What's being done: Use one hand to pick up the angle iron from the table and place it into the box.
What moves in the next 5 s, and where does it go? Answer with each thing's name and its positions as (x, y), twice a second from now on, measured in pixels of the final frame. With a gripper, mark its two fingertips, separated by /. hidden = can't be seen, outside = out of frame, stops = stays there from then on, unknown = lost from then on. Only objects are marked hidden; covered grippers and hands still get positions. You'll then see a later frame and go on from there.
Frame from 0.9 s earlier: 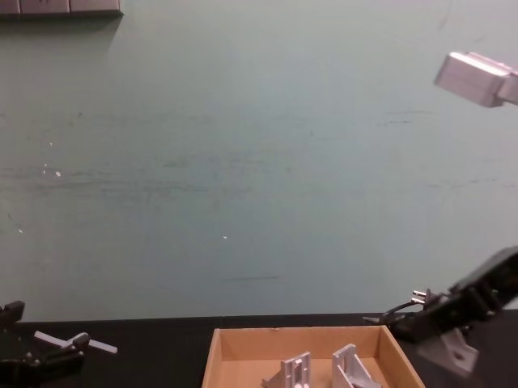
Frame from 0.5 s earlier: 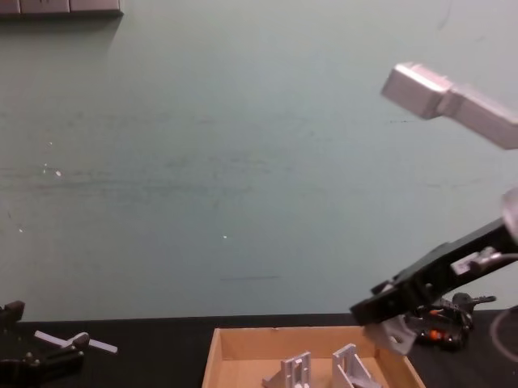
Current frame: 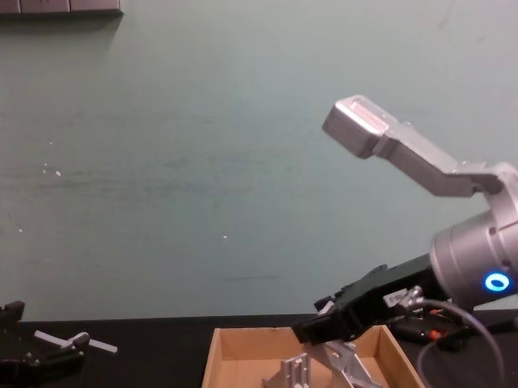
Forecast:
gray metal angle bracket: (329, 344) (319, 361) (305, 371) (300, 375) stops
robot's right gripper: (301, 333)/(319, 314) (292, 351)/(311, 331) (287, 353)/(313, 326) (280, 361)/(321, 318) (280, 361)/(321, 318) (280, 361)/(321, 318) (297, 327)/(338, 282) (340, 286)/(394, 244) (370, 290)/(433, 264) (368, 310)/(432, 289) (370, 309)/(434, 287)

